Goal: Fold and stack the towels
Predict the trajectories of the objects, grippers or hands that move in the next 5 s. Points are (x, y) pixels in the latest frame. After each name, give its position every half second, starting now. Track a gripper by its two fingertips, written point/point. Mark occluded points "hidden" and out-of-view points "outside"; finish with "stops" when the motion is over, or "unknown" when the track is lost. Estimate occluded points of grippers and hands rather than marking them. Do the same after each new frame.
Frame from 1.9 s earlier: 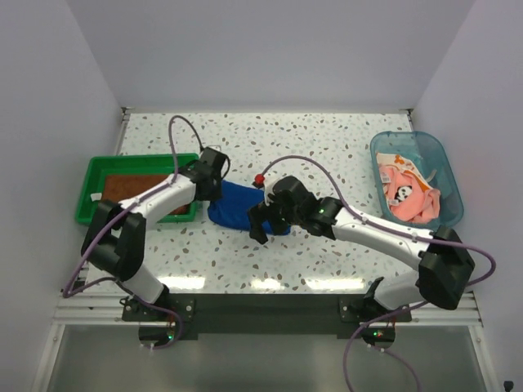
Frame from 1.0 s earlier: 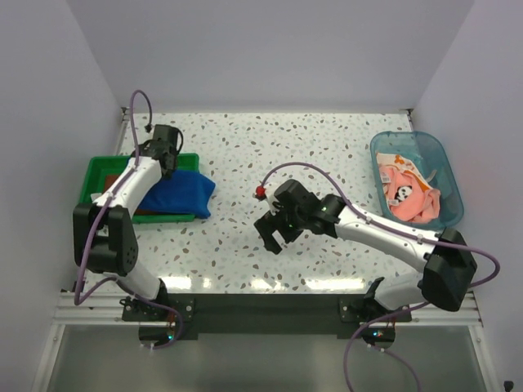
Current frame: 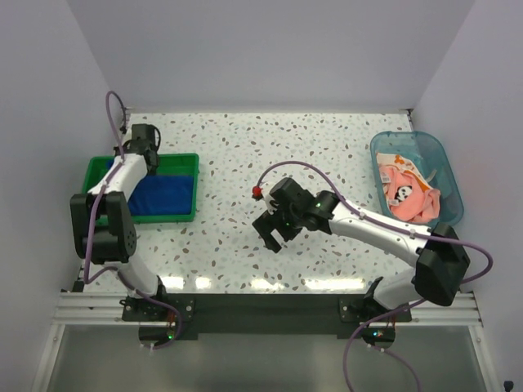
pink panda towel: (409, 194) (409, 194) (409, 194) (409, 191) (408, 188) (413, 168) (351, 133) (296, 205) (282, 233) stops
robot's left gripper: (112, 180)/(112, 180) (94, 183)/(118, 184) (116, 167)/(146, 161) (162, 183)/(191, 183) (172, 184)/(200, 186) (176, 175)/(204, 177) (178, 168)/(206, 170) (176, 174)/(204, 176) (215, 191)/(237, 195) (258, 199)/(268, 201) (253, 223)/(261, 223)
robot's right gripper: (268, 246)/(286, 226) (270, 244)/(288, 224) (326, 182)/(355, 180) (397, 175)/(419, 188) (396, 184)/(396, 184) (414, 124)/(414, 124) (350, 50)/(350, 50) (266, 251)/(268, 249) (300, 209)/(316, 204) (318, 188)/(326, 188) (306, 183)/(313, 182)

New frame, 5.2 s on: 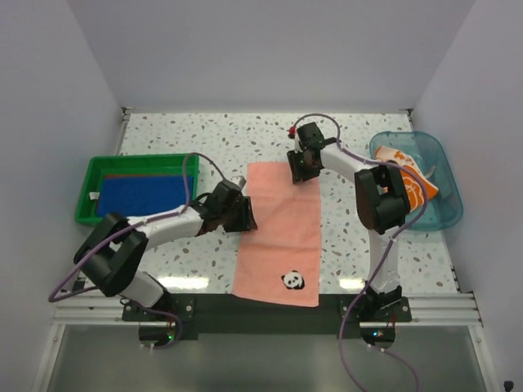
pink panda towel: (279, 234) (279, 234) (279, 234) (279, 234) (279, 234) (279, 233) (278, 233) (279, 212) (282, 212) (285, 213) (287, 215)
robot's left gripper: (246, 227)/(257, 226) (238, 167)/(256, 171) (241, 154)/(257, 161) (242, 161)/(257, 168) (243, 161)/(256, 167) (248, 162)/(254, 165) (251, 165)/(251, 165) (248, 151)/(248, 151) (245, 131)/(245, 131) (249, 162)/(249, 162) (250, 199)/(250, 199)
robot's right gripper: (294, 181)/(303, 179) (309, 165)/(318, 162) (312, 165)/(319, 163) (312, 167)/(317, 166) (313, 167)/(313, 167) (312, 167)/(312, 167) (310, 169)/(310, 169) (310, 140)/(310, 140) (311, 123)/(311, 123) (321, 153)/(321, 153) (326, 201)/(326, 201)

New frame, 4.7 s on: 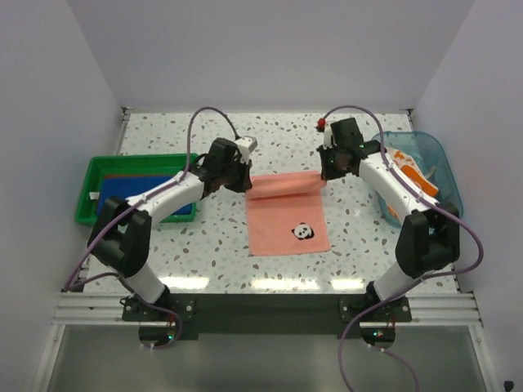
pink panda towel: (287, 214) (287, 215) (287, 217) (288, 220) (288, 221) (288, 221) (288, 221) (289, 222) (289, 222) (289, 222) (287, 226)
robot's left gripper: (250, 186)/(250, 186) (249, 203)/(249, 203) (249, 202)/(249, 202) (249, 222)/(249, 222) (252, 234)/(252, 234) (253, 225)/(253, 225) (255, 230)/(255, 230) (250, 238)/(255, 241) (241, 240)/(257, 248) (257, 229)/(266, 232) (255, 251)/(260, 253)
robot's right gripper: (324, 177)/(324, 177) (324, 208)/(324, 208) (326, 199)/(326, 199) (326, 219)/(326, 219) (325, 229)/(325, 229) (328, 218)/(328, 218) (330, 224)/(330, 224) (326, 234)/(330, 234) (318, 247)/(331, 246) (317, 235)/(324, 235) (318, 254)/(324, 255)

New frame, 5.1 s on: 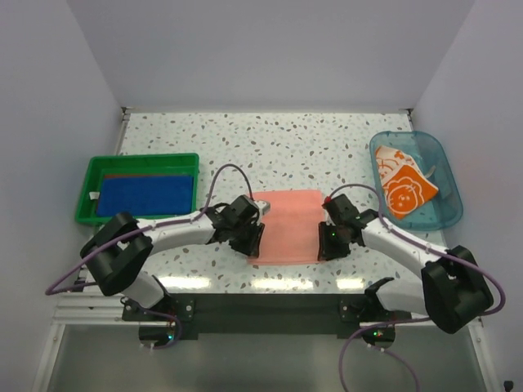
pink panda towel: (286, 227) (285, 228) (283, 227) (281, 225) (279, 224) (279, 224) (279, 224) (279, 224) (279, 224) (280, 220) (281, 209)
robot's left gripper: (251, 252)/(258, 255) (250, 198)/(263, 201) (250, 195)/(257, 197) (239, 180)/(254, 188) (238, 170)/(250, 181) (239, 178)/(250, 188) (242, 182)/(249, 190) (244, 185)/(248, 190) (244, 189)/(247, 192) (245, 187)/(245, 187) (241, 178)/(241, 178)
robot's right gripper: (318, 258)/(325, 258) (313, 200)/(317, 200) (310, 196)/(312, 196) (315, 184)/(321, 182) (308, 182)/(313, 179) (310, 190)/(314, 187) (310, 190)/(311, 190) (310, 190)/(311, 190) (311, 190)/(311, 190) (311, 186)/(311, 186) (313, 168)/(313, 168)

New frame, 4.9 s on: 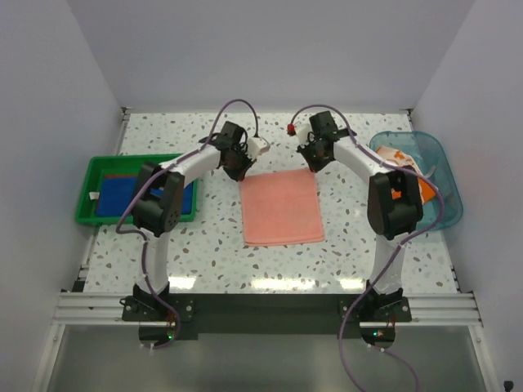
pink panda towel: (281, 207) (282, 216) (284, 224) stops
robot's left gripper: (243, 178)/(243, 178) (242, 196)/(242, 196) (245, 220)/(245, 220) (246, 233)/(246, 233) (238, 232)/(252, 241) (256, 222)/(263, 224) (255, 246)/(257, 246) (258, 217)/(265, 219) (251, 213)/(258, 214) (213, 184)/(239, 182) (182, 190)/(209, 184)
robot's right gripper: (312, 169)/(312, 169) (317, 184)/(317, 184) (323, 214)/(323, 214) (322, 219)/(322, 219) (317, 224)/(324, 223) (311, 217)/(316, 217) (314, 233)/(318, 234) (311, 203)/(316, 204) (310, 210)/(314, 210) (275, 216)/(290, 210) (245, 247)/(256, 235)

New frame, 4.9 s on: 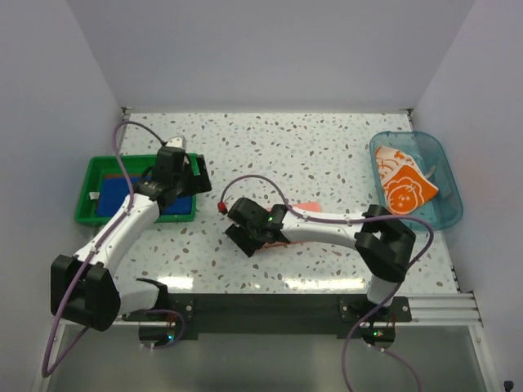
pink panda towel: (284, 225) (284, 227) (285, 228) (287, 228) (285, 228) (284, 228) (267, 215) (224, 197) (180, 191) (160, 192) (155, 194)
robot's left gripper: (183, 189)/(209, 183) (180, 193)/(207, 187) (188, 198)/(214, 192) (222, 212)/(246, 205) (237, 223)/(258, 213) (247, 221)/(253, 217) (244, 210)/(245, 210) (188, 177)/(189, 177) (140, 177)/(140, 177) (123, 175)/(124, 175) (104, 179)/(131, 179)
robot's right gripper: (246, 248)/(258, 235) (243, 250)/(251, 239) (247, 241)/(247, 241) (250, 228)/(250, 228) (250, 229)/(250, 229) (248, 228)/(248, 228) (244, 236)/(260, 226) (256, 235)/(278, 221) (262, 235)/(285, 219) (266, 232)/(289, 217) (287, 213)/(314, 202)

